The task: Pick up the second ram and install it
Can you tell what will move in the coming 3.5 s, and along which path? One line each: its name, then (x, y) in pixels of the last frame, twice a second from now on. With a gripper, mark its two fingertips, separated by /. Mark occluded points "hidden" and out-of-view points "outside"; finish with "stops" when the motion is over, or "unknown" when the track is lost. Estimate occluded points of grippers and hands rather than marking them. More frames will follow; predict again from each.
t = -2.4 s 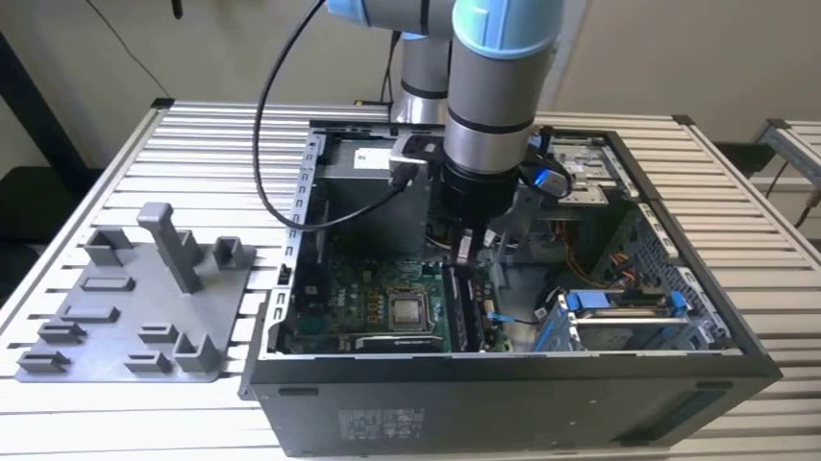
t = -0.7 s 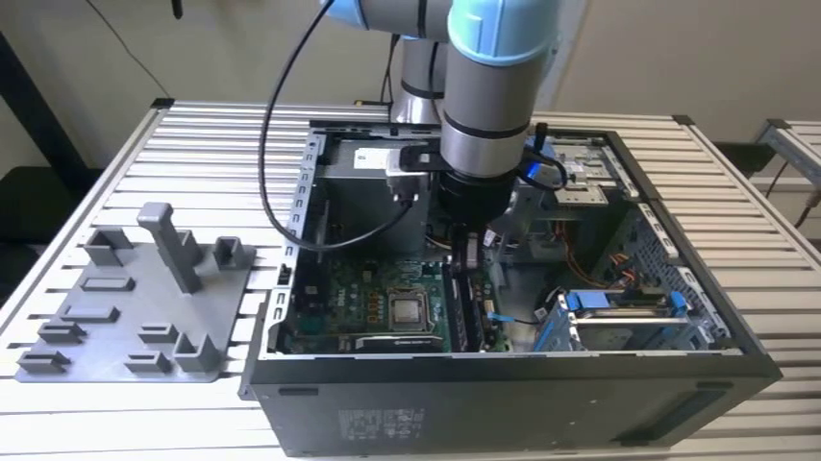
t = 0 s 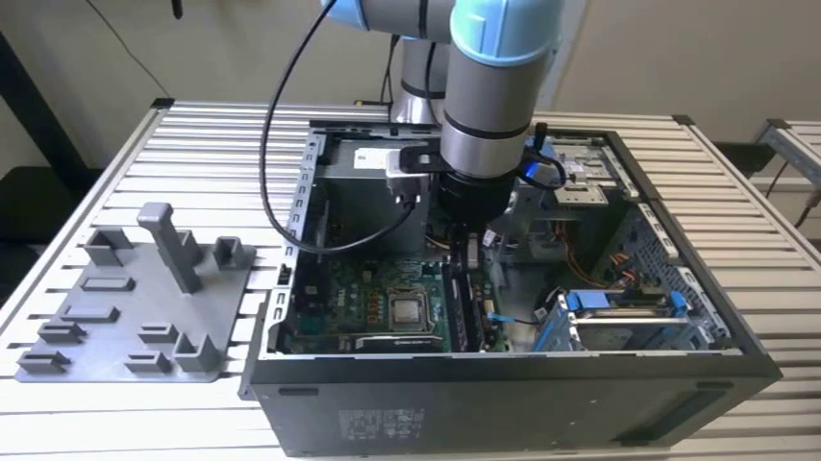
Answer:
gripper: (459, 274)/(459, 274) (459, 276)/(459, 277) (460, 285)/(460, 285) (461, 292)/(461, 293) stops

